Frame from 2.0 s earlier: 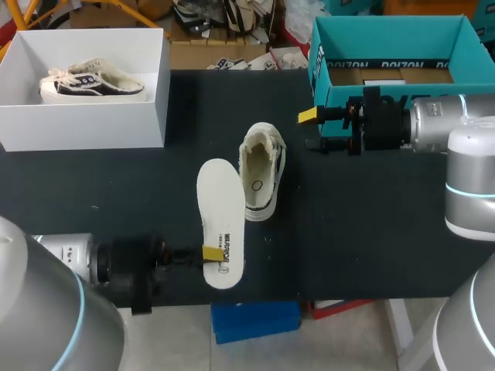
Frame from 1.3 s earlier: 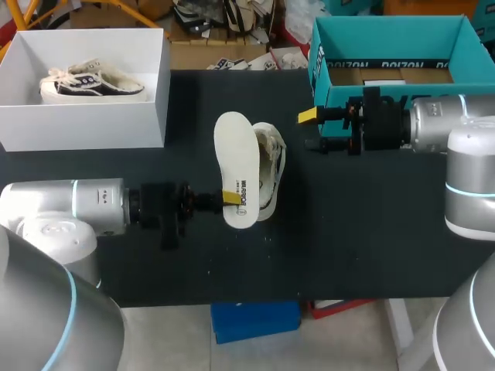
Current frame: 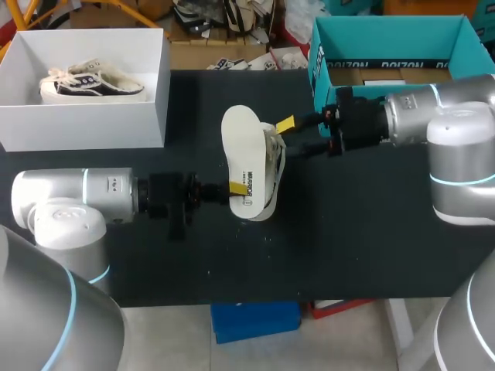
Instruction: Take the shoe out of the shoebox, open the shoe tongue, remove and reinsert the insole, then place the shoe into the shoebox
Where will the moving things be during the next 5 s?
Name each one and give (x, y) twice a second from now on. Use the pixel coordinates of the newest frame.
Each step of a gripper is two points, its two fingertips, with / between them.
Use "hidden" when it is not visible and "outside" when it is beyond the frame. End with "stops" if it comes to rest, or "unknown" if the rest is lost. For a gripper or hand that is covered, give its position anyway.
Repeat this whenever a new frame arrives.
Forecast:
robot's left gripper: (247, 192)/(246, 193) (246, 192)/(246, 193) (246, 192)/(246, 193) (246, 192)/(246, 193) (245, 181)/(231, 195) (241, 171)/(212, 184) (248, 174)/(210, 179) (265, 164)/(221, 166) (275, 164)/(229, 166) (273, 162)/(228, 167) (271, 136)/(227, 141)
robot's right gripper: (277, 130)/(284, 151) (253, 137)/(261, 157) (242, 144)/(249, 162) (245, 154)/(246, 156) stops

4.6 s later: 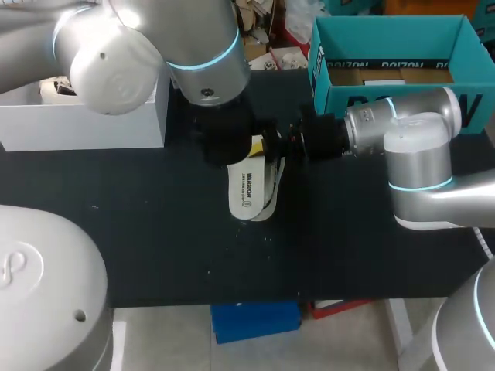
robot's left gripper: (272, 160)/(227, 165) (271, 129)/(228, 134) (267, 98)/(227, 104) (266, 85)/(227, 91) (268, 90)/(228, 96) (264, 117)/(222, 122) (260, 150)/(216, 155) (257, 174)/(211, 180) (250, 157)/(209, 169) (232, 154)/(201, 171) (221, 150)/(207, 175)

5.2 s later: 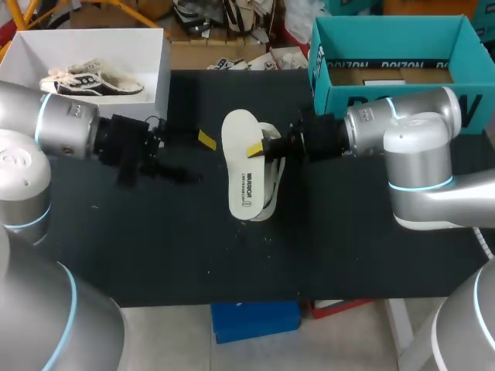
white insole: (244, 164) (244, 164) (244, 164) (244, 164) (244, 164) (244, 164) (245, 163) (246, 170) (238, 185) (219, 199) (217, 206)
robot's left gripper: (214, 149)/(204, 176) (203, 154)/(203, 183) (213, 159)/(216, 181) (230, 160)/(231, 174) (235, 158)/(236, 169) (240, 157)/(240, 166) (244, 159)/(244, 163) (246, 161)/(246, 163) (240, 180)/(239, 182) (222, 194)/(221, 196) (220, 201)/(219, 203)
robot's right gripper: (246, 154)/(246, 155) (246, 154)/(246, 155) (246, 154)/(246, 155) (246, 154)/(246, 155) (246, 154)/(246, 155) (246, 154)/(246, 155) (246, 154)/(246, 155) (246, 154)/(247, 156) (254, 153)/(263, 170) (277, 164)/(294, 186) (298, 175)/(319, 199)

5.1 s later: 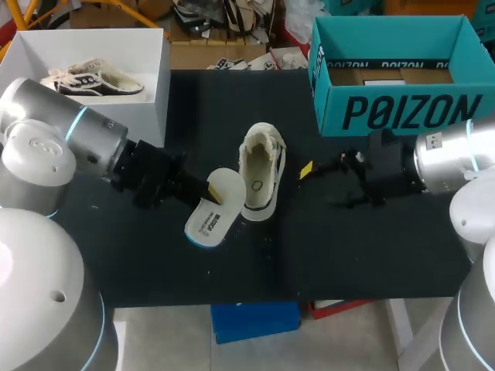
white insole: (217, 207) (221, 213) (232, 207) (243, 199) (247, 189) (251, 184) stops
robot's left gripper: (220, 202)/(219, 204) (225, 208)/(224, 210) (237, 206)/(235, 207) (248, 197)/(246, 198) (250, 186)/(248, 187) (254, 181)/(253, 182) (258, 178)/(256, 180) (261, 174)/(257, 177) (260, 177)/(252, 184) (256, 183)/(249, 189) (250, 191)/(248, 193)
robot's right gripper: (301, 176)/(323, 200) (310, 182)/(333, 206) stops

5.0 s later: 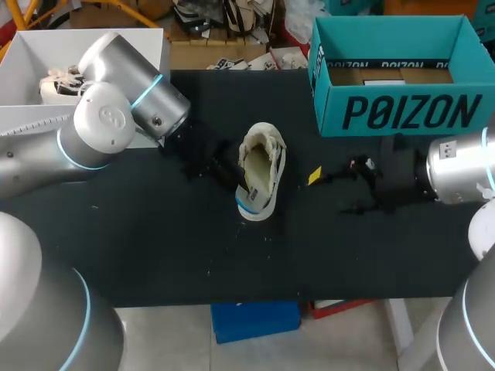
white insole: (254, 183) (255, 182) (257, 179) (258, 176) (258, 172) (258, 172) (258, 173) (259, 172) (261, 170) (261, 173) (261, 175)
robot's left gripper: (250, 191)/(248, 193) (252, 188)/(250, 189) (255, 185)/(253, 186) (257, 181)/(255, 182) (257, 173)/(255, 175) (260, 173)/(256, 177) (259, 173)/(247, 183) (254, 183)/(252, 184) (256, 181)/(254, 182) (258, 181)/(256, 182) (257, 195)/(255, 196)

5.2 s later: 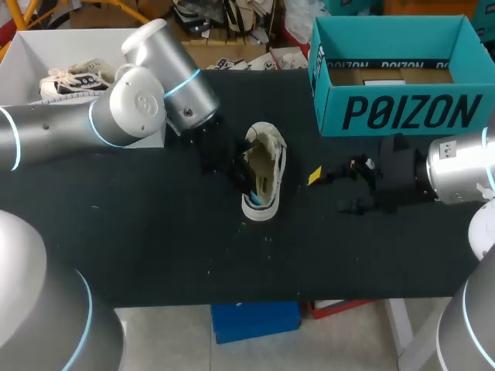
robot's left gripper: (258, 194)/(256, 195) (252, 190)/(236, 195) (247, 185)/(242, 186) (242, 197)/(241, 197) (246, 201)/(245, 201) (240, 201)/(240, 201) (251, 195)/(251, 195) (249, 199)/(249, 199) (252, 204)/(252, 204) (255, 206)/(255, 206) (257, 194)/(257, 194)

